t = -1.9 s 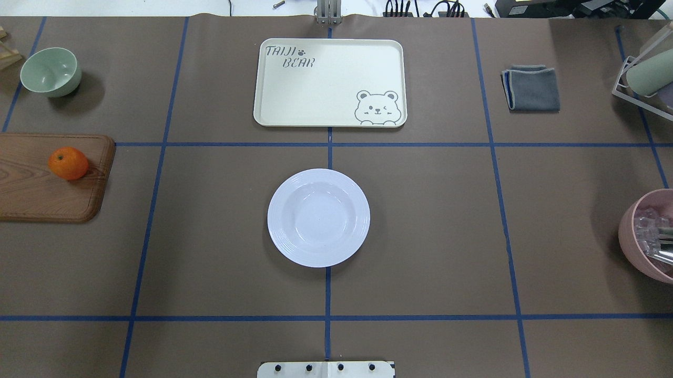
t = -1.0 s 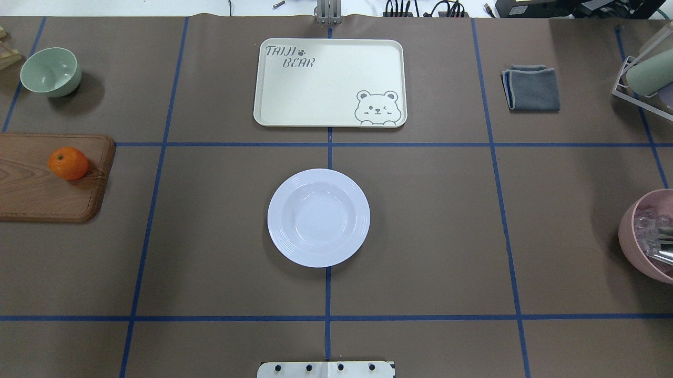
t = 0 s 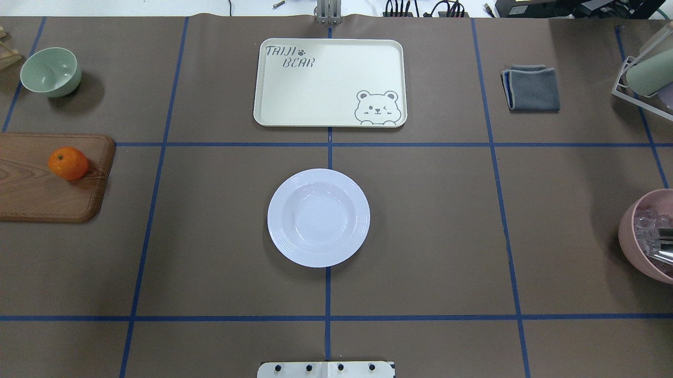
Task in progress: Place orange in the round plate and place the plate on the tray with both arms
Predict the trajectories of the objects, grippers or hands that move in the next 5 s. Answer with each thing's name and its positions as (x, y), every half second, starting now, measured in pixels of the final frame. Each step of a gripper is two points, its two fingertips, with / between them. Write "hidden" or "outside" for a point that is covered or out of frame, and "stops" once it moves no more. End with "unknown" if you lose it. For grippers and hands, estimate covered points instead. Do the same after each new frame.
orange: (68, 163) (68, 163) (68, 163) (68, 163) (68, 163) (68, 163) (68, 163) (84, 157) (102, 150) (202, 161) (289, 198)
robot's left gripper: outside outside outside outside/(31, 145) (30, 157)/(66, 164) (49, 166)/(84, 174) (63, 161)/(97, 169) (74, 160)/(101, 167) (102, 148)/(130, 153) (200, 165)/(232, 165) (274, 201)/(306, 198)
robot's right gripper: outside outside outside (639, 111)/outside (576, 129)/(618, 136) (565, 134)/(607, 140) (564, 134)/(606, 141) (564, 134)/(606, 141) (562, 134)/(604, 141) (546, 131)/(585, 138) (515, 127)/(547, 148)

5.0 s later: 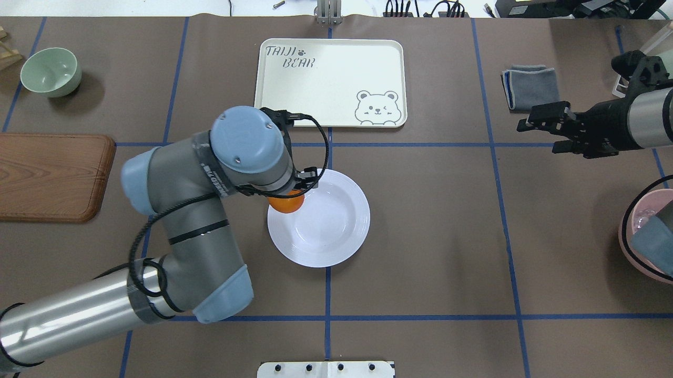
orange: (286, 195) (312, 216) (318, 220) (318, 220) (318, 220) (318, 220) (318, 220) (318, 220) (316, 219) (315, 216) (314, 212)
robot's left gripper: (268, 199)/(300, 196) (295, 220)/(326, 217) (300, 224)/(331, 221) (262, 176)/(305, 177) (130, 109)/(171, 124) outside outside outside stops
robot's right gripper: (518, 128)/(551, 147) (478, 141)/(505, 166) (450, 156)/(475, 181) (425, 176)/(449, 199) (402, 207)/(425, 231) (370, 212)/(392, 239) (353, 231)/(376, 257) (342, 239)/(362, 262) (337, 241)/(349, 255) (340, 240)/(348, 250) (342, 236)/(350, 247)

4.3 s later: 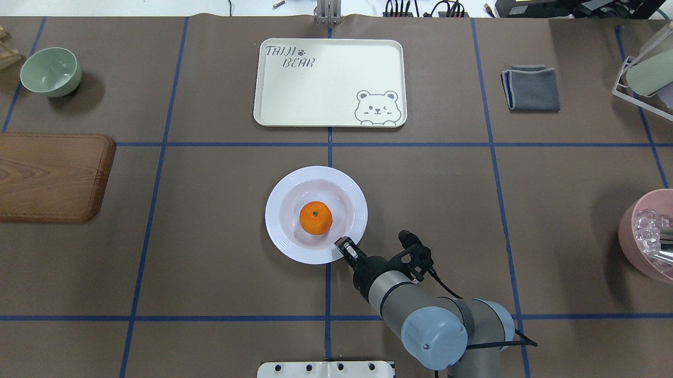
orange: (316, 217) (314, 214) (313, 210) (310, 198) (300, 165) (291, 129) (303, 95) (324, 59) (335, 49) stops
white round plate: (316, 214) (315, 210) (314, 207) (311, 198) (302, 173) (294, 142) (305, 106) (323, 67) (333, 57) (328, 58) (328, 60)
robot's right gripper: (339, 241)/(346, 251) (340, 239)/(349, 250) (342, 234)/(349, 243) (342, 218)/(345, 223) (337, 188)/(338, 190) (330, 156)/(330, 158) (331, 123)/(331, 125) (339, 83)/(339, 85) (344, 74)/(344, 76) (333, 75)/(335, 86) (327, 77)/(344, 112)

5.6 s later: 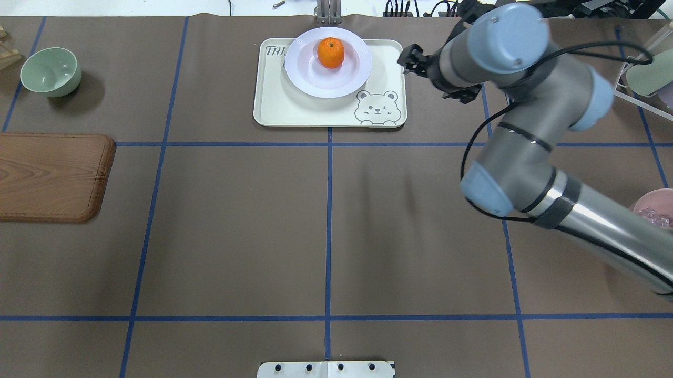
robot's right gripper: (409, 71)/(444, 93) (556, 62)/(599, 67) outside outside outside outside outside outside outside stops

